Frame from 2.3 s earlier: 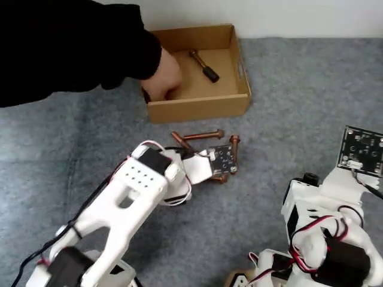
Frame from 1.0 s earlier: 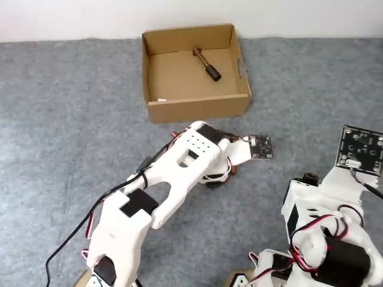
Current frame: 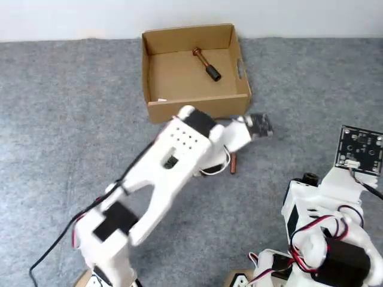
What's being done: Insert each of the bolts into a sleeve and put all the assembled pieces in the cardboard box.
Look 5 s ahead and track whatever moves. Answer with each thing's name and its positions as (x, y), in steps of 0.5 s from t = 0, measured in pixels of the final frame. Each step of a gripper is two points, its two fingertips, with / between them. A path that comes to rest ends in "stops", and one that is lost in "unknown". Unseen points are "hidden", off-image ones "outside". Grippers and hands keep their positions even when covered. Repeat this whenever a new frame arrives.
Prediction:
copper bolt: hidden hidden (134, 145) (114, 140) (130, 146) (157, 154) (169, 163) (178, 173) (182, 175) (191, 178) (249, 155)
black sleeve: (310, 181) (302, 182) (286, 178) (227, 168) (192, 176) (186, 178) (186, 179) (186, 180) (186, 180) (193, 179) (248, 161)
left gripper: (209, 158)/(211, 168) (169, 148)/(177, 155) (126, 142)/(138, 145) (105, 139)/(121, 140) (117, 141)/(129, 138) (143, 146)/(154, 142) (156, 156)/(173, 158) (166, 167)/(190, 175) (168, 168)/(196, 179) (152, 161)/(177, 171) (95, 161)/(101, 160)
right gripper: (300, 181)/(318, 184) (292, 181)/(310, 185) (278, 178)/(294, 181) (219, 171)/(235, 167) (185, 181)/(199, 171) (177, 182)/(192, 171) (177, 182)/(192, 170) (178, 183)/(192, 170) (178, 183)/(191, 170) (183, 182)/(197, 169) (239, 156)/(256, 157)

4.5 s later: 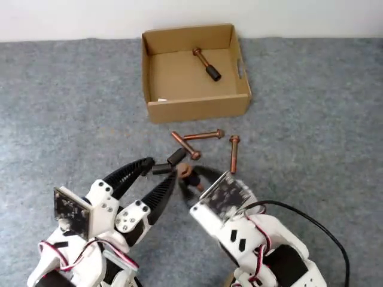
copper bolt: (191, 178) (249, 155) (247, 115) hidden hidden hidden hidden hidden hidden (208, 92) (208, 92)
black sleeve: (193, 179) (248, 161) hidden hidden hidden hidden hidden hidden hidden (214, 95) (214, 95)
left gripper: (152, 161)/(177, 171) (95, 161)/(101, 160) (99, 185)/(108, 187) (99, 184)/(108, 186) (99, 184)/(108, 186) (93, 186)/(102, 187) (86, 188)/(95, 188) stops
right gripper: (183, 182)/(197, 169) (239, 156)/(256, 157) (236, 120)/(253, 120) (228, 101)/(243, 99) (219, 83)/(233, 79) (205, 94)/(217, 87) (189, 112)/(200, 102) (177, 134)/(185, 119) (167, 157)/(173, 139) (159, 175)/(163, 155) (160, 173)/(162, 161)

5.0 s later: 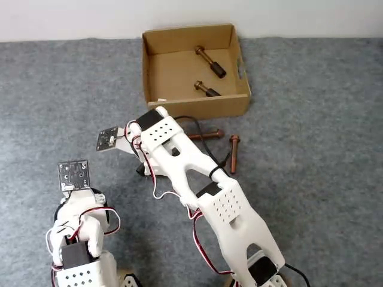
black sleeve: hidden hidden hidden hidden hidden (303, 193) (310, 195) (319, 197) stops
left gripper: (83, 188)/(92, 189) (84, 188)/(93, 189) (87, 187)/(96, 188) (90, 185)/(100, 186) (106, 174)/(120, 177) (122, 163)/(140, 168) (150, 148)/(169, 152) (185, 134)/(204, 137) (214, 137)/(235, 140) (221, 143)/(242, 146) (221, 146)/(235, 149)
right gripper: (160, 173)/(162, 161) (159, 166)/(161, 155) (165, 146)/(169, 135) (202, 128)/(212, 120) (240, 154)/(253, 153) (278, 181)/(294, 185) (300, 193)/(317, 200) (309, 195)/(325, 203) stops

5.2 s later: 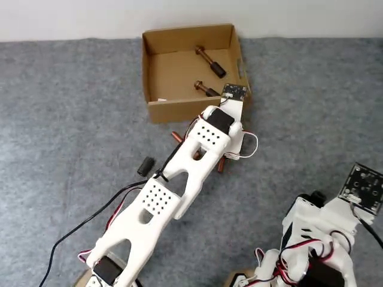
copper bolt: (225, 153) (230, 136) (244, 90) (238, 70) (209, 96) (177, 133) (158, 148) (167, 153) (172, 155) (172, 155) (173, 162)
black sleeve: (318, 199) (317, 199) (314, 198) (305, 196) (270, 195) (229, 194) (201, 188) (191, 188) (186, 188) stops
left gripper: (221, 147)/(232, 150) (226, 131)/(236, 134) (238, 92)/(248, 96) (230, 73)/(241, 77) (202, 97)/(213, 103) (171, 130)/(181, 138) (153, 147)/(165, 152) (161, 152)/(174, 155) (166, 154)/(179, 157) (166, 154)/(179, 157) (168, 162)/(180, 165)
right gripper: (308, 196)/(324, 204) (307, 197)/(323, 203) (303, 197)/(321, 202) (295, 196)/(313, 199) (261, 196)/(278, 196) (221, 196)/(236, 193) (192, 192)/(208, 184) (183, 193)/(197, 180) (177, 193)/(191, 177) stops

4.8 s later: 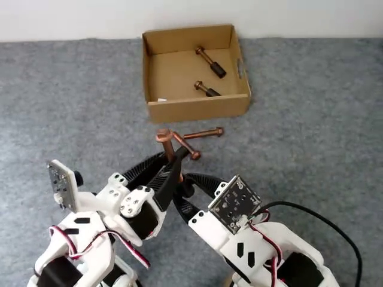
copper bolt: (172, 155) (174, 171) (181, 180) (186, 183) (211, 172) (252, 152) (233, 78) (222, 60) hidden (220, 85) hidden
black sleeve: (186, 188) (186, 190) (186, 188) (187, 187) (212, 176) (252, 158) hidden hidden hidden hidden hidden
left gripper: (166, 155)/(179, 158) (169, 173)/(183, 176) (168, 174)/(189, 183) (157, 168)/(176, 179) (130, 170)/(142, 176) (96, 179)/(106, 180) (98, 181)/(108, 181) (98, 181)/(108, 181) (98, 181)/(108, 181) (95, 181)/(105, 181) (91, 181)/(101, 182)
right gripper: (176, 193)/(189, 177) (177, 195)/(190, 178) (177, 191)/(192, 176) (178, 188)/(193, 175) (201, 175)/(219, 168) (240, 155)/(261, 156) (223, 83)/(241, 80) (215, 65)/(231, 62) (218, 87)/(231, 82) (215, 89)/(235, 81) (209, 97)/(230, 91)

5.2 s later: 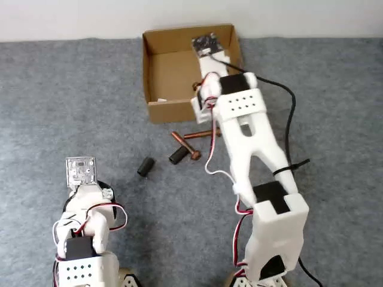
black sleeve: (179, 155) (179, 155) (179, 155) (179, 155) hidden hidden hidden hidden hidden hidden (291, 198)
left gripper: (89, 182)/(99, 182) (89, 182)/(99, 182) (89, 182)/(99, 182) (89, 182)/(99, 182) (89, 182)/(99, 182) (89, 182)/(99, 182) (89, 182)/(99, 182) (93, 181)/(103, 182) (93, 181)/(103, 182) (94, 161)/(103, 162) (130, 158)/(143, 167)
right gripper: (204, 103)/(226, 98) (174, 135)/(197, 132) (166, 149)/(189, 146) (168, 157)/(189, 155) (170, 157)/(187, 156) (172, 157)/(185, 158) (174, 157)/(184, 159) (168, 129)/(181, 129) (224, 132)/(236, 137) (277, 177)/(288, 187) (280, 190)/(293, 200)

